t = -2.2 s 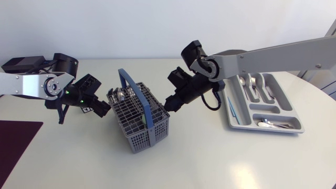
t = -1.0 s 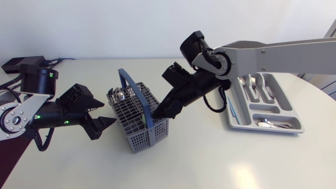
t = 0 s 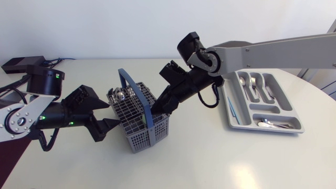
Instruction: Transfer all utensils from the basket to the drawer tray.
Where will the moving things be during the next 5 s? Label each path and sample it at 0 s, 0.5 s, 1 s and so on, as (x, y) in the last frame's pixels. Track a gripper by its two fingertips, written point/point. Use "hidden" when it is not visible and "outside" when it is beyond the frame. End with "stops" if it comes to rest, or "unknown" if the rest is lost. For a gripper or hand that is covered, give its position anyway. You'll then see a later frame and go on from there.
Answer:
gray cutlery basket with blue handle: (139, 116) (143, 117) (148, 118) (149, 118) (149, 118) (149, 118) (150, 117) (152, 117) (154, 115) stops
green plastic spoon: (145, 127) (146, 129) hidden hidden hidden hidden hidden (155, 118) (160, 111) (178, 87) (223, 86)
small metal spoon: (114, 102) (120, 101) (128, 100) stops
metal spoon: (119, 100) (125, 100) (133, 100) stops
metal spoon: (123, 103) (128, 103) (134, 103) (136, 103) stops
robot's left gripper: (110, 105)/(122, 123) (112, 105)/(124, 123) (116, 104)/(128, 123) (118, 104)/(129, 123) (118, 105)/(129, 123) (119, 105)/(130, 124) (121, 105)/(131, 125) (122, 106)/(133, 126) (123, 109)/(133, 128) (123, 109)/(134, 129) (120, 108)/(131, 128)
robot's right gripper: (148, 115)/(153, 108) (147, 120)/(151, 113) (148, 127)/(151, 121) (147, 131)/(149, 126) (148, 130)/(149, 128) (149, 128)/(149, 128) (151, 122)/(151, 122) (157, 113)/(157, 113) (167, 100)/(167, 100) (179, 77)/(179, 77) (226, 71)/(226, 71)

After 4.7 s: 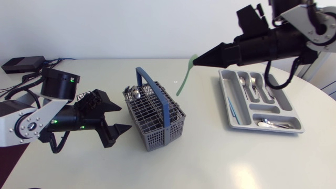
gray cutlery basket with blue handle: (155, 114) (155, 114) (155, 114) (155, 114) (155, 114) (155, 114) (153, 110) (149, 103) (151, 103) stops
green plastic spoon: (187, 74) (247, 93) (278, 107) (277, 120) (276, 122) hidden (276, 122) stops
small metal spoon: (129, 99) (129, 99) (129, 99) (129, 99) (129, 99) (129, 99) (127, 101) (123, 106) (125, 107) stops
metal spoon: (134, 99) (134, 99) (134, 99) (134, 99) (134, 99) (134, 99) (133, 100) (129, 103) (130, 105) (132, 106) hidden
robot's left gripper: (122, 108)/(132, 128) (119, 108)/(131, 128) (115, 102)/(127, 121) (103, 88)/(117, 101) (109, 82)/(123, 91) (118, 84)/(130, 89) (118, 89)/(127, 95) (112, 102)/(121, 110) (114, 100)/(123, 109) (111, 99)/(120, 109) (113, 102)/(123, 112)
robot's right gripper: (193, 63)/(193, 63) (250, 86)/(251, 86) (277, 105)/(277, 105) (269, 120)/(274, 117) (238, 112)/(257, 97) (188, 129)/(197, 117) (182, 117)/(191, 108) (182, 96)/(190, 90) (193, 89)/(206, 81) (153, 95)/(168, 86) (130, 104)/(145, 97)

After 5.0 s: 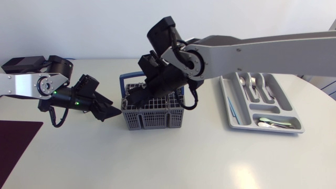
small metal spoon: (127, 108) hidden hidden hidden (129, 103) (149, 80) (239, 90) (279, 109) (274, 118) (272, 121) (273, 122)
robot's left gripper: (113, 102)/(123, 112) (116, 102)/(125, 113) (113, 101)/(123, 112) (114, 102)/(122, 113) (114, 104)/(122, 114) (111, 98)/(121, 110) (109, 93)/(119, 106) (110, 94)/(120, 106) (109, 92)/(119, 104) (110, 91)/(120, 104) (119, 94)/(129, 106)
robot's right gripper: (130, 104)/(145, 97) (122, 108)/(133, 103) (123, 106)/(128, 104) (123, 104)/(124, 104) (119, 89)/(119, 89) (137, 51)/(137, 51) (231, 80)/(231, 80) (277, 106)/(278, 106) (270, 116)/(272, 115) (256, 108)/(273, 103) (215, 106)/(232, 95)

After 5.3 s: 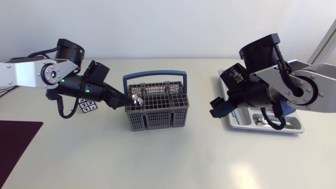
metal spoon: (136, 106) (136, 106) (135, 102) (133, 96) (128, 72) (139, 81) (153, 98) (167, 115) (170, 120) (173, 122) (179, 127)
robot's left gripper: (125, 95)/(136, 103) (131, 95)/(142, 101) (131, 94)/(142, 98) (125, 82)/(135, 84) (113, 54)/(121, 55) (142, 71)/(149, 78) (159, 91)/(164, 103) (166, 110)/(166, 110) (166, 110)/(166, 110) (164, 106)/(165, 111) (149, 94)/(159, 106)
robot's right gripper: (212, 106)/(228, 95) (210, 104)/(227, 93) (211, 105)/(227, 94) (212, 102)/(229, 91) (211, 96)/(228, 84) (186, 106)/(199, 89) (170, 116)/(180, 97) (164, 130)/(170, 113) (166, 124)/(166, 122) (167, 127)/(167, 127) (177, 133)/(177, 133)

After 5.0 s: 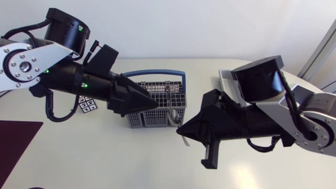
metal spoon: (179, 127) (209, 116) (249, 108) (275, 109) (277, 118) (277, 123) (277, 124) hidden hidden hidden hidden
robot's left gripper: (149, 94)/(159, 106) (127, 80)/(143, 91) (111, 75)/(129, 84) (101, 74)/(120, 83) (101, 78)/(120, 87) (102, 83)/(121, 91) (116, 85)/(135, 94) (130, 93)/(146, 98) (138, 96)/(143, 97) (142, 97)/(142, 97) (139, 90)/(139, 90)
robot's right gripper: (177, 133)/(177, 133) (206, 120)/(206, 120) (249, 111)/(249, 111) (273, 112)/(273, 112) (275, 122)/(275, 122) (275, 127)/(286, 114) (270, 122)/(287, 105) (248, 117)/(265, 96) (244, 117)/(261, 97) (242, 117)/(259, 96) (241, 119)/(258, 97)

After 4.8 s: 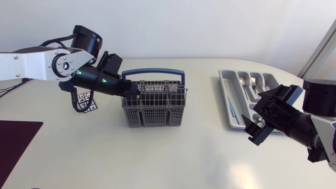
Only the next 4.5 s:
metal spoon: (140, 104) (139, 102) (138, 100) (138, 92) (143, 83) (155, 93) (171, 116) (190, 127) (214, 118) (239, 109)
robot's left gripper: (140, 93)/(140, 93) (138, 90)/(138, 90) (137, 86)/(137, 86) (134, 79)/(134, 79) (132, 62)/(132, 62) (159, 92)/(159, 92) (174, 123)/(174, 123) (177, 125)/(177, 125) (173, 117)/(177, 125) (148, 86)/(158, 95)
robot's right gripper: (241, 117)/(258, 96) (241, 120)/(258, 98) (241, 121)/(258, 99) (239, 121)/(256, 99) (226, 117)/(244, 94) (191, 119)/(205, 93) (175, 137)/(182, 114) (176, 135)/(179, 127) (177, 132)/(177, 131) (233, 112)/(233, 112)

